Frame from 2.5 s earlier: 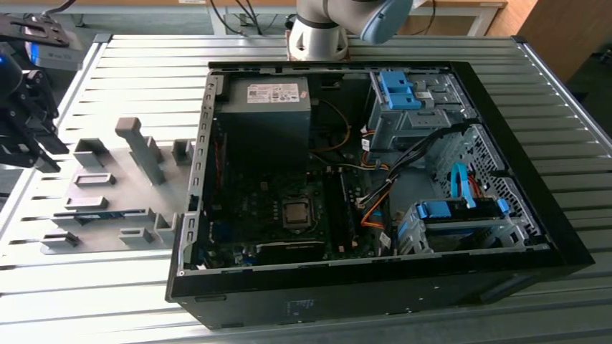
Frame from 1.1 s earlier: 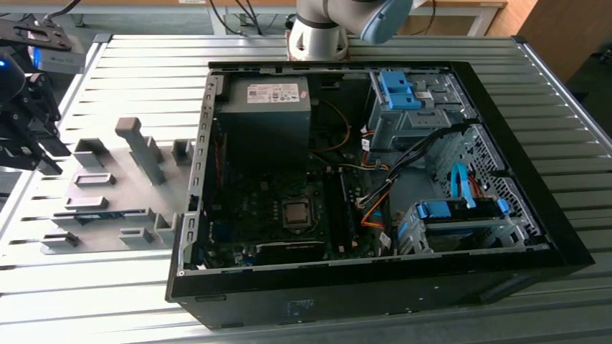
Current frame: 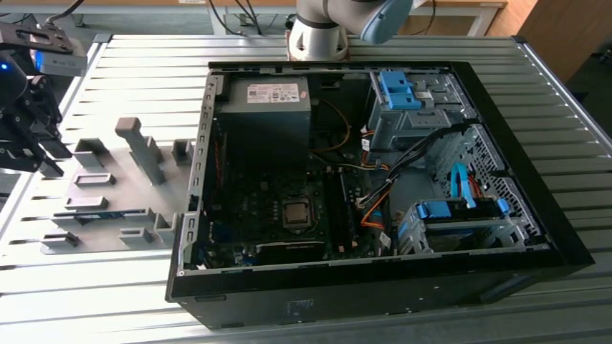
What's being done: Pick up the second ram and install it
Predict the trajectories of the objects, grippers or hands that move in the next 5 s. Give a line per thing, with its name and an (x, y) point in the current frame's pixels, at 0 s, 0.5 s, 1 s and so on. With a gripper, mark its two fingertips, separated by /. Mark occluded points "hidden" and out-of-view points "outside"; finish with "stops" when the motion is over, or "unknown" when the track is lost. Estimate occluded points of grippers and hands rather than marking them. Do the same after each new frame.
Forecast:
gripper: (70, 167)/(62, 183) (70, 167)/(62, 183) (70, 167)/(62, 184) (73, 171)/(65, 187) (76, 175)/(68, 192) (79, 179)/(71, 196) (82, 184)/(74, 200) (83, 187)/(75, 203) stops

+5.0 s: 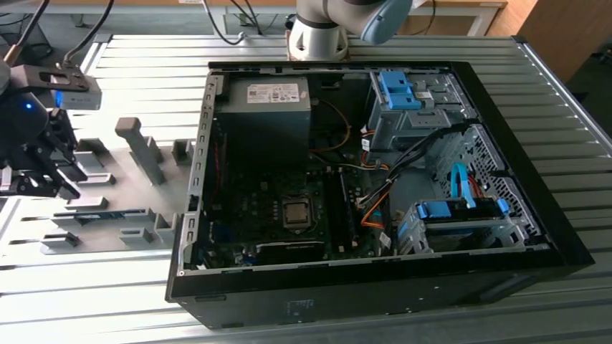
gripper: (84, 190)/(77, 206) (86, 193)/(79, 209) (87, 194)/(80, 210) (90, 198)/(83, 214) (92, 203)/(85, 219) (93, 208)/(86, 224) (95, 211)/(88, 227) (96, 213)/(90, 229) (98, 215)/(92, 231) stops

